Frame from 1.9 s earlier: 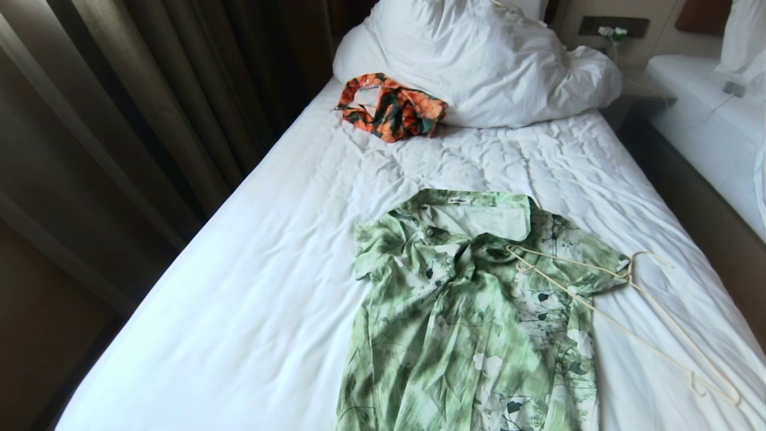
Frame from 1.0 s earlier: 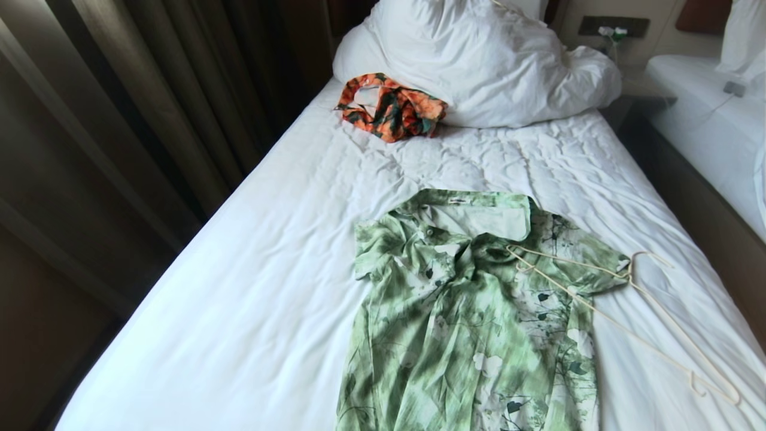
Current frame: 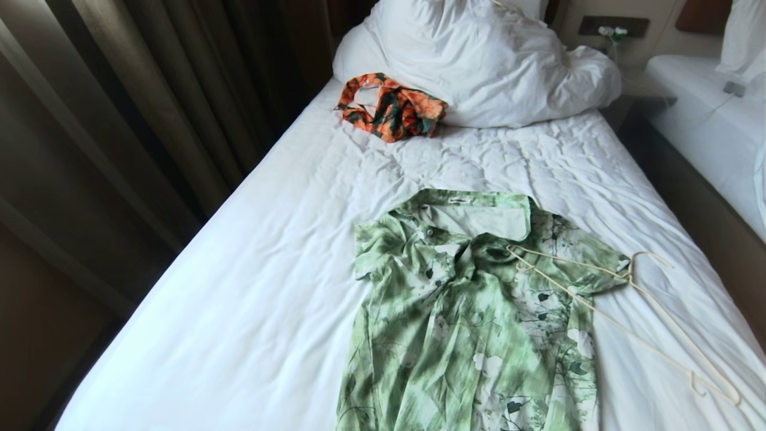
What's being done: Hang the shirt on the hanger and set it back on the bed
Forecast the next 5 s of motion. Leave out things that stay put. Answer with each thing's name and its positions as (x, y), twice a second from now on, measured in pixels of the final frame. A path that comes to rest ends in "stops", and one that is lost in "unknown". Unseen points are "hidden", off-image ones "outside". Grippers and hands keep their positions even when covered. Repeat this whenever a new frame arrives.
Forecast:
robot's right gripper: outside (754, 298) (728, 316) (760, 334) (754, 345) (721, 325) (695, 321) (672, 323) (657, 324) (650, 317) (648, 315)

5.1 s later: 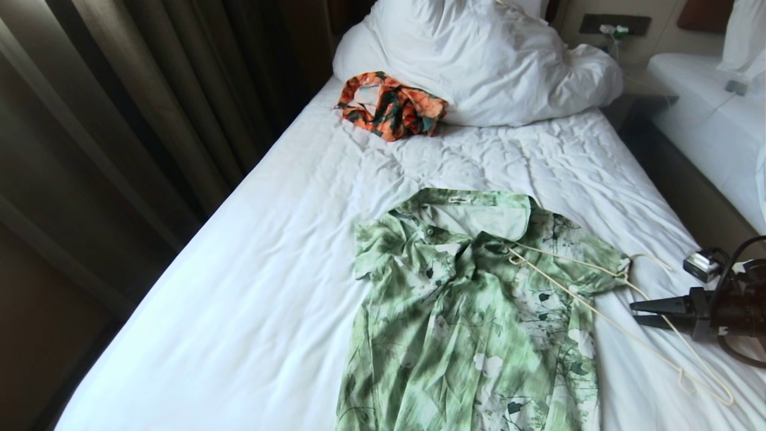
cream wire hanger: (619, 311) (631, 298) (659, 274) (691, 241) (715, 212) (691, 200) (642, 199) (662, 197) (682, 195) (677, 193) (666, 193)
robot's left gripper: outside outside outside outside outside outside outside outside outside outside (261, 297)
robot's right gripper: (648, 315) (666, 305) (696, 279) (734, 246) (763, 226) (747, 217) (693, 213) (711, 218) (742, 219) (730, 217) (718, 212)

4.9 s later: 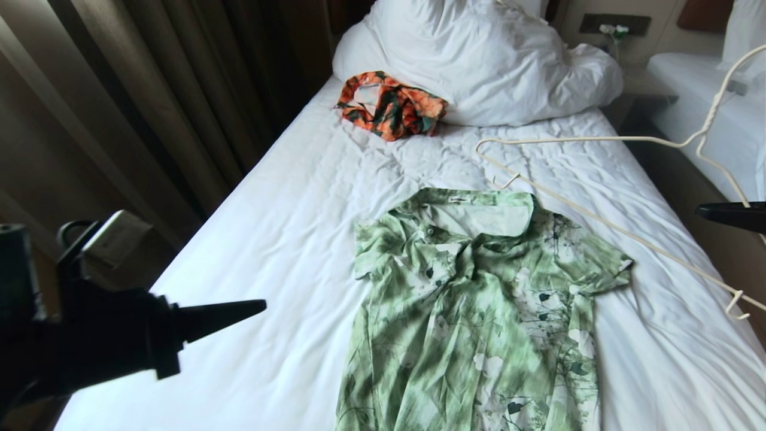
cream wire hanger: (667, 193) (661, 193) (658, 199) (656, 207) (656, 210) (658, 210) (648, 210) (628, 212) (610, 217) (578, 228) (555, 241)
robot's left gripper: (240, 312) (358, 220) (390, 215) (402, 218) (413, 219) (413, 217) (406, 213) (398, 222) (404, 225) (405, 216) (406, 206)
robot's right gripper: (719, 213) (713, 211) (707, 218) (705, 227) (708, 231) (708, 230) (701, 228) (673, 226) (653, 230) (613, 236) (597, 244)

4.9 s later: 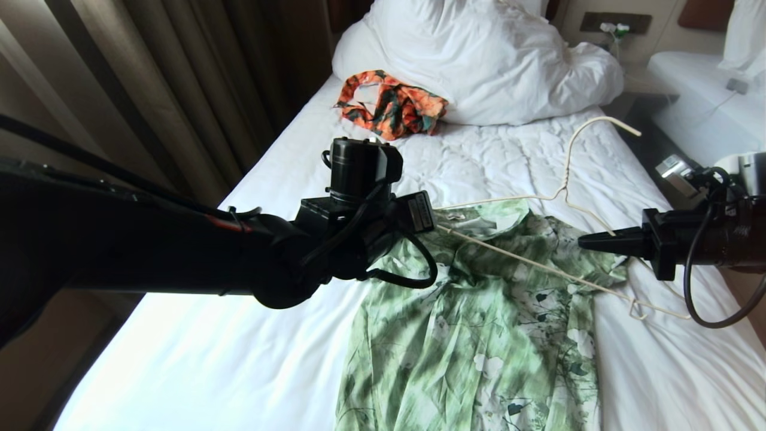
green floral shirt: (479, 316) (476, 317) (473, 320) (473, 319) (471, 316) (468, 315) (466, 317) (462, 320) (452, 324) (439, 338) (438, 342)
cream wire hanger: (555, 239) (554, 251) (534, 247) (532, 242) (521, 243) (509, 249) (499, 256) (495, 256) (457, 265) (424, 293) (418, 302)
robot's left gripper: (406, 208) (410, 192) (471, 195) (563, 214) (601, 213) (612, 267) (605, 318) (517, 334) (305, 278) (164, 315) (256, 296)
robot's right gripper: (599, 242) (600, 255) (578, 252) (577, 236) (558, 253) (547, 256) (543, 258) (545, 258) (511, 270) (482, 298) (476, 320)

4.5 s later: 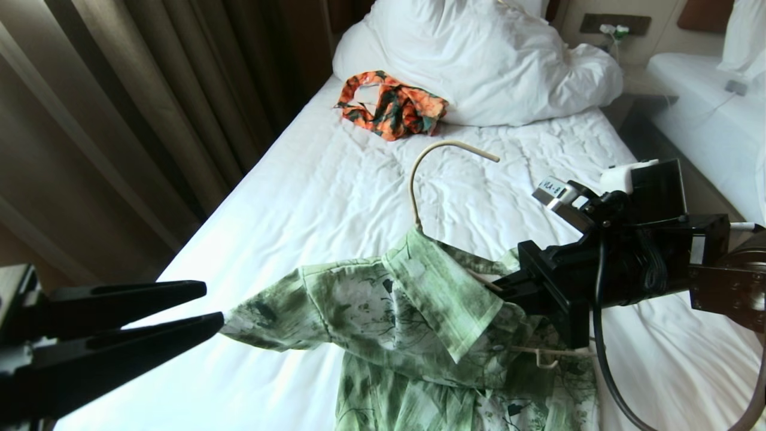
green floral shirt: (438, 339) (438, 343) (437, 347) (437, 349) (435, 353) (432, 357) (429, 361) (432, 363) (438, 365) (443, 366) (442, 371)
cream wire hanger: (421, 295) (418, 302) (415, 310) (415, 311) (413, 314) (410, 318) (408, 321) (412, 319) (419, 316) (427, 313) (421, 335)
robot's left gripper: (166, 316) (263, 288) (332, 278) (360, 298) (373, 308) (372, 312) (373, 309) (374, 299) (385, 316) (392, 331) (385, 351)
robot's right gripper: (481, 301) (476, 321) (478, 322) (480, 318) (480, 314) (479, 310) (481, 313) (496, 268) (555, 182) (591, 186) (547, 213)

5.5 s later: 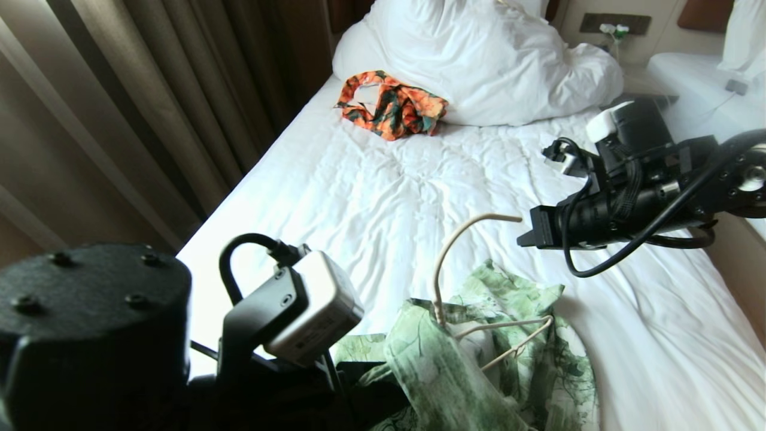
green floral shirt: (452, 376) (464, 378) (469, 379) (469, 380) (469, 380) (469, 379) (467, 379) (464, 377) (457, 372) (454, 366) (452, 361)
cream wire hanger: (436, 371) (457, 393) (467, 406) (467, 409) (468, 409) (468, 409) (466, 406) (456, 395) (438, 377) (417, 361) (406, 350)
robot's left gripper: (397, 385) (432, 403) (434, 429) outside (437, 429) (437, 429) (436, 429) (427, 412) (409, 396) (380, 373) (374, 358)
robot's right gripper: (532, 240) (503, 275) (482, 295) (473, 320) (466, 328) (457, 333) (452, 335) (481, 309) (506, 287) (525, 273) (551, 266)

